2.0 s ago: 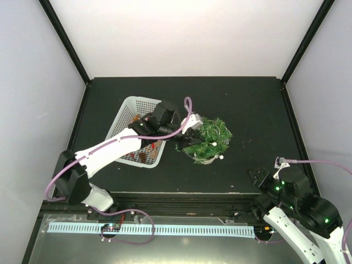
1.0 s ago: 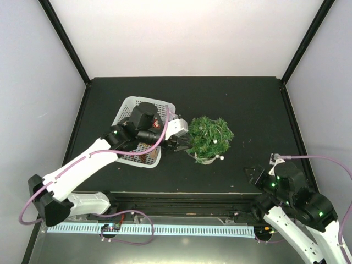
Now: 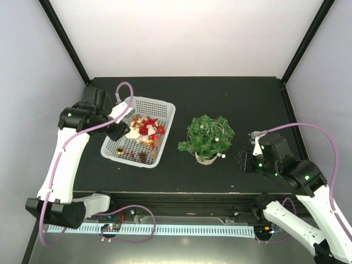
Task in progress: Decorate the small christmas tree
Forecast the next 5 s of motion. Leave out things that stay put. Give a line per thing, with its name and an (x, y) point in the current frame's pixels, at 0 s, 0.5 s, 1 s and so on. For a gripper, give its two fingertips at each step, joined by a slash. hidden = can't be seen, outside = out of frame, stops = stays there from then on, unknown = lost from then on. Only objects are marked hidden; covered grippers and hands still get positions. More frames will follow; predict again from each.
red gift box ornament: (144, 131) (144, 131) (144, 131) (144, 131) (144, 131) (144, 131) (144, 130) (147, 129) (157, 134) stops
robot's left gripper: (124, 126)/(129, 131) (129, 134)/(134, 138) (134, 119)/(137, 129) (141, 119)/(142, 132) (144, 123)/(144, 136) (142, 127)/(142, 135) (143, 129)/(143, 134) (147, 119)/(147, 126) (170, 124)/(169, 132) (152, 124)/(154, 137) (153, 125)/(156, 136)
robot's right gripper: (233, 157)/(242, 157) (229, 152)/(238, 151) (232, 153)/(242, 153) (235, 154)/(245, 155) (234, 156)/(245, 156) (235, 157)/(245, 158) (234, 156)/(245, 157) (238, 154)/(249, 155) (239, 153)/(250, 154) (243, 156)/(254, 158) (243, 157)/(254, 159)

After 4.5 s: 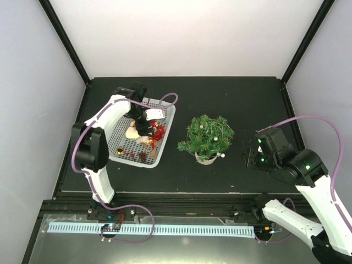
red gift box ornament: (157, 135) (157, 136) (157, 136) (156, 132) (158, 129) (172, 129) (181, 134) (185, 137) (185, 137) (184, 137) (176, 131)
robot's left gripper: (152, 123)/(154, 136) (154, 125)/(157, 135) (154, 133)/(157, 141) (155, 137)/(157, 140) (152, 126)/(153, 130) (170, 127)/(170, 134) (180, 134)/(179, 140) (184, 135)/(184, 142) (187, 135)/(187, 142) (188, 136)/(188, 143) (185, 134)/(185, 140)

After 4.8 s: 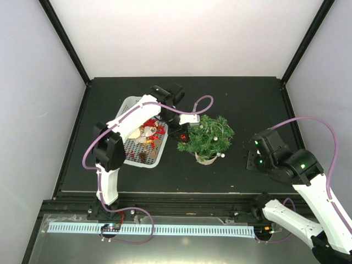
red gift box ornament: (184, 137) (163, 122) (152, 140) (150, 143) (150, 143) (150, 144) (151, 137) (165, 125) (179, 131) (184, 137) (186, 138)
robot's left gripper: (187, 136)/(188, 142) (166, 119)/(168, 125) (150, 132)/(153, 140) (144, 130)/(148, 140) (143, 138)/(146, 144) (148, 143)/(149, 145) (149, 136)/(149, 136) (161, 121)/(161, 121) (176, 130)/(176, 130) (181, 136)/(181, 136) (185, 137)/(185, 137)

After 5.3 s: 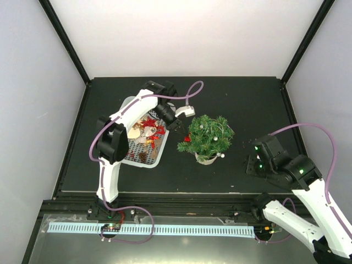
robot's left gripper: (187, 135)/(187, 136) (185, 134)/(186, 138) (165, 113)/(168, 119) (143, 106)/(148, 110) (137, 115)/(143, 120) (142, 117)/(146, 120) (146, 118)/(152, 124) (145, 122)/(152, 129) (145, 127)/(149, 131) (145, 126)/(149, 130) (145, 127)/(147, 128)
robot's right gripper: (243, 163)/(254, 166) (243, 163)/(253, 166) (242, 162)/(253, 164) (239, 162)/(250, 165) stops

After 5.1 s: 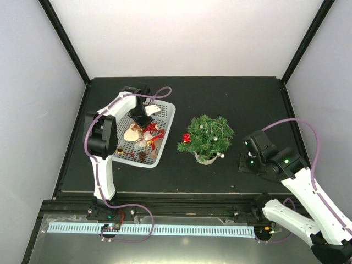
red star ornament: (151, 128) (151, 128) (151, 128) (151, 128) (151, 128) (151, 128) (151, 128) (151, 128) (152, 127) (150, 124) (148, 118)
robot's left gripper: (146, 127)/(147, 128) (145, 128)/(147, 131) (144, 130)/(147, 133) (145, 132)/(146, 134) (144, 127)/(146, 129) (143, 129)/(146, 132) (144, 131)/(146, 134) (144, 133)/(146, 135) (145, 131)/(146, 133) (143, 126)/(144, 127) (141, 120)/(142, 122)
robot's right gripper: (237, 163)/(247, 165) (237, 163)/(248, 165) (237, 163)/(248, 165) (237, 162)/(247, 164) (237, 161)/(247, 163) (237, 160)/(247, 162) (237, 161)/(248, 163) (237, 161)/(248, 163) (237, 161)/(248, 163) (237, 161)/(248, 162) (236, 153)/(247, 154)

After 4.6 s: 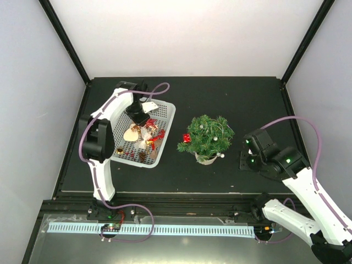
red star ornament: (150, 123) (148, 116) (147, 104) (147, 94) (146, 85) (146, 85) (146, 87) (145, 87) (159, 83) (209, 91) (210, 106)
robot's left gripper: (142, 125)/(143, 126) (140, 119)/(141, 120) (139, 109)/(140, 110) (138, 100)/(140, 101) (137, 94)/(138, 95) (139, 93)/(141, 94) (141, 95)/(142, 96) (141, 94)/(143, 97) (137, 92)/(149, 102) (139, 96)/(150, 107) (141, 100)/(152, 109)
robot's right gripper: (237, 160)/(248, 161) (236, 146)/(247, 147) (221, 103)/(230, 103) (185, 80)/(191, 85) (168, 82)/(173, 88) (157, 77)/(161, 83) (151, 76)/(155, 82) (149, 83)/(149, 83) (162, 75)/(162, 75) (211, 87)/(211, 87) (211, 104)/(211, 104)

